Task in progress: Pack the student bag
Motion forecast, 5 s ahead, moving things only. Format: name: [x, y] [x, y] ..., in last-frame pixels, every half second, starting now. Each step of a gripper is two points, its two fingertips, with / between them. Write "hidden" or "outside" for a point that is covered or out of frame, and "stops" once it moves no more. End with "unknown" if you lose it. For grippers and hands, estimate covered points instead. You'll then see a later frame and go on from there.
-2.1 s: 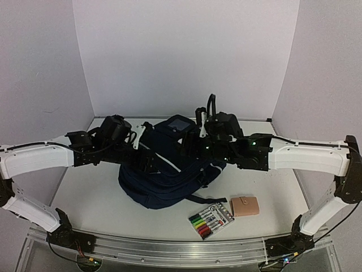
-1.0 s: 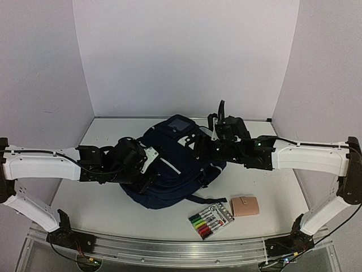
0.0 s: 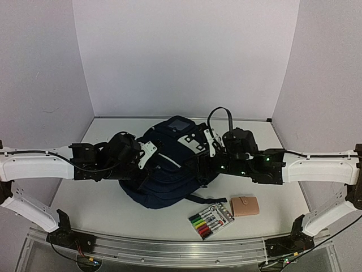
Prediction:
navy blue backpack: [170, 164] [170, 164] [170, 163] [170, 162] [172, 165] [174, 167] [176, 168] [177, 169] [182, 170] stops
left gripper: [139, 189]/[149, 177] [137, 186]/[148, 175] [135, 175]/[142, 168] [134, 166]/[138, 162] [135, 163]/[138, 160] [137, 161]/[138, 158] [139, 159]/[139, 156] [140, 154]/[140, 151] [149, 146]/[149, 144] [150, 146]/[150, 144] [150, 150]/[151, 147]
right gripper: [191, 175]/[184, 164] [182, 189]/[172, 173] [178, 189]/[170, 177] [174, 189]/[167, 179] [168, 186]/[162, 177] [162, 184]/[156, 174] [157, 181]/[152, 172] [164, 175]/[158, 167] [170, 175]/[163, 165] [174, 162]/[169, 152] [182, 150]/[178, 139]

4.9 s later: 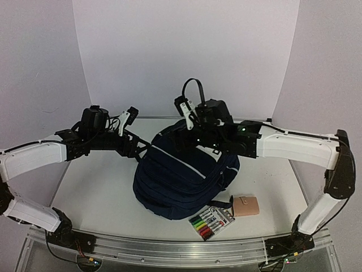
navy blue backpack: [184, 171] [184, 171] [184, 171] [182, 166] [169, 156] [157, 150] [155, 150] [153, 152] [152, 153] [150, 155] [149, 156]
pack of colored markers: [212, 221] [212, 221] [212, 221] [212, 221] [212, 221] [212, 221] [207, 219] [199, 216] [192, 212] [190, 212] [185, 212]
left gripper: [150, 147]/[150, 144] [152, 169]/[157, 160] [170, 176]/[175, 169] [170, 161]/[173, 157] [158, 144]/[160, 141] [151, 138]/[152, 135] [149, 139]/[150, 136] [147, 139]/[148, 136] [145, 139]/[146, 137] [143, 141]/[144, 138] [143, 142]/[144, 139]
right gripper: [178, 150]/[173, 139] [214, 153]/[208, 142] [226, 164]/[225, 156] [230, 175]/[228, 169] [228, 199]/[220, 195] [227, 221]/[214, 216] [221, 221]/[209, 215] [209, 212]/[200, 207] [197, 203]/[191, 199] [197, 213]/[191, 209] [195, 216]/[191, 211]

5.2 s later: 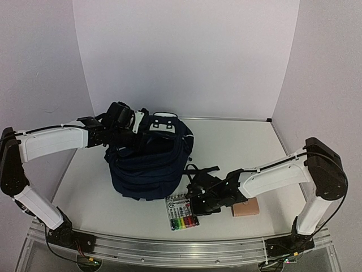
pack of colored markers: [182, 211] [192, 207] [198, 205] [198, 205] [198, 205] [198, 205] [196, 202] [197, 202] [205, 189] [213, 173] [215, 172]
left gripper: [143, 142]/[144, 139] [156, 147]/[157, 141] [171, 166]/[175, 159] [180, 199]/[191, 192] [181, 210]/[197, 204] [184, 211]/[198, 204] [185, 210]/[198, 205] [185, 210]/[198, 205] [177, 190]/[186, 183] [165, 165]/[172, 156] [156, 168]/[162, 160]
right gripper: [195, 215]/[191, 210] [208, 202]/[205, 197] [217, 195]/[213, 191] [217, 198]/[208, 195] [214, 204]/[202, 201] [212, 204]/[198, 199] [207, 197]/[197, 191] [205, 199]/[200, 196] [212, 189]/[209, 186] [221, 173]/[217, 171] [222, 173]/[219, 171]

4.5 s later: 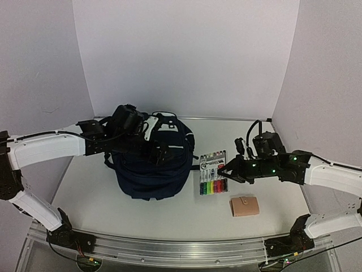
navy blue backpack: [152, 156] [152, 156] [152, 156] [159, 163] [167, 169] [174, 173] stops
pack of colored markers: [213, 173] [215, 172] [214, 174] [208, 171] [205, 170] [206, 164] [198, 157] [191, 154] [189, 153] [187, 153] [186, 154]
left gripper: [165, 164]/[173, 155] [157, 167]/[163, 160] [150, 159]/[156, 151] [167, 151]/[172, 146] [181, 150]/[184, 146] [188, 151]/[191, 147] [188, 149]/[191, 145] [186, 145]/[188, 141] [180, 142]/[183, 138] stops
right gripper: [221, 173]/[217, 171] [222, 173]/[219, 171] [221, 174]/[218, 172] [216, 172]/[213, 170] [214, 170]/[211, 168] [214, 164]/[211, 161] [205, 158]/[203, 154] [202, 152]/[198, 145] [213, 148]/[205, 134] [207, 152]/[201, 142] [200, 157]/[197, 149]

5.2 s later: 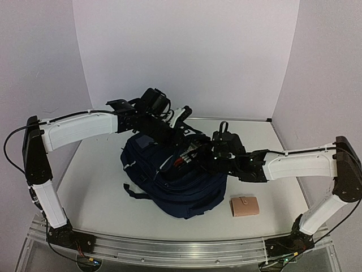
left gripper: [179, 144]/[182, 140] [175, 165]/[187, 159] [150, 178]/[158, 171] [153, 180]/[158, 175] [158, 183]/[161, 179] [159, 183]/[161, 180] [159, 184]/[161, 181] [165, 185]/[166, 182] [169, 188]/[171, 185] [173, 190]/[175, 187] [177, 189]/[179, 186]
right gripper: [198, 159]/[195, 152] [228, 151]/[223, 139] [213, 160]/[213, 151] [207, 162]/[208, 155] [202, 164]/[202, 159] [202, 164]/[202, 160] [202, 164]/[202, 160] [202, 164]/[202, 160] [203, 163]/[203, 160] [204, 163]/[204, 160] [203, 168]/[203, 164]

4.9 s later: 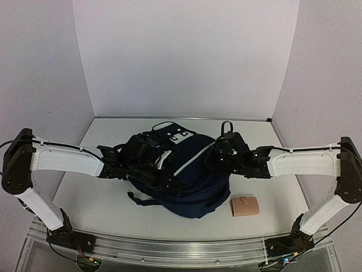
left gripper: [179, 191]/[180, 188] [170, 182]/[173, 177] [161, 174]/[166, 167] [159, 176]/[164, 169] [156, 178]/[162, 171] [154, 175]/[158, 170] [153, 172]/[155, 168] [153, 168]/[155, 165] [153, 166]/[155, 163] stops
right gripper: [205, 164]/[205, 161] [195, 180]/[194, 175] [184, 197]/[182, 190] [181, 196]/[180, 190] [179, 195]/[177, 190] [174, 194]/[173, 190] [171, 193]/[170, 190] [181, 191]/[179, 185] [173, 191]/[169, 183] [166, 196]/[161, 188] [161, 190]/[157, 182]

